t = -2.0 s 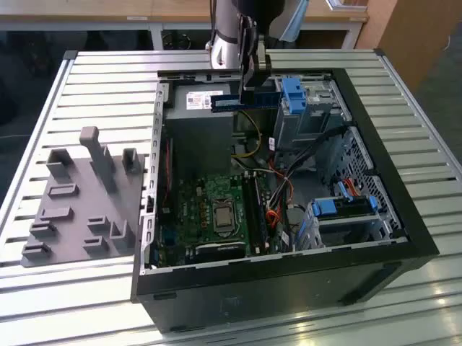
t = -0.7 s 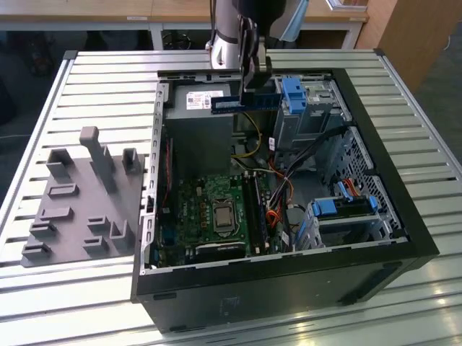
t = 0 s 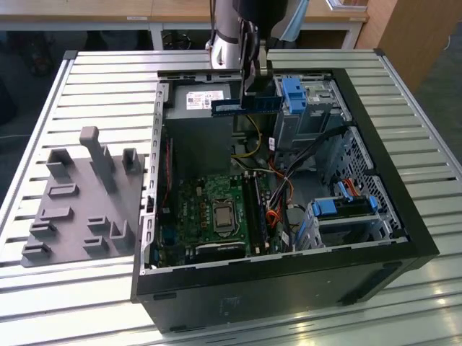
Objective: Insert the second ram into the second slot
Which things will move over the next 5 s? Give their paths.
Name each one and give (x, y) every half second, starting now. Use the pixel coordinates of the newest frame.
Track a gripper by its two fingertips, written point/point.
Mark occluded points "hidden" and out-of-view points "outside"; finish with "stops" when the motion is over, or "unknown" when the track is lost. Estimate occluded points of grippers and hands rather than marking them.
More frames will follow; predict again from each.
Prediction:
blue RAM stick: (247, 107) (247, 109) (248, 112) (249, 116) (250, 120) (250, 123) stops
black robot gripper: (248, 107)/(248, 104) (248, 110)/(248, 107) (249, 113)/(249, 110) (250, 117)/(250, 114) (250, 120)/(250, 117) (250, 123)/(250, 120) stops

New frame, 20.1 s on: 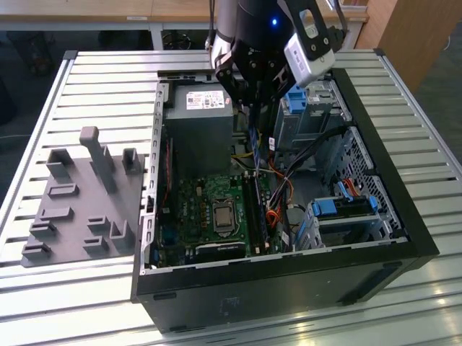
blue RAM stick: (254, 132) (253, 134) (253, 136) (252, 138) (252, 139) (252, 141) (252, 142) (252, 144) (252, 146) (252, 149) (252, 152)
black robot gripper: (251, 127)/(256, 126) (250, 129)/(255, 129) (250, 131)/(254, 131) (249, 133)/(254, 133) (249, 134)/(253, 134) (249, 136)/(253, 136) (249, 137)/(253, 137) (249, 139)/(253, 139) (249, 141)/(253, 141) (249, 144)/(253, 144) (249, 147)/(253, 147)

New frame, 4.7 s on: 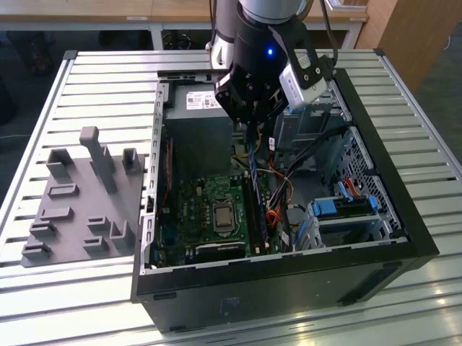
blue RAM stick: (252, 150) (252, 153) (252, 156) (252, 160) (252, 163) (252, 165) (252, 168) (252, 170) (252, 172) (252, 174) (252, 176)
black robot gripper: (249, 145)/(253, 145) (249, 148)/(253, 148) (249, 151)/(253, 151) (249, 155)/(253, 155) (249, 157)/(253, 157) (249, 160)/(253, 160) (249, 163)/(253, 163) (249, 165)/(253, 165) (249, 167)/(253, 167) (249, 169)/(253, 169) (249, 171)/(253, 171)

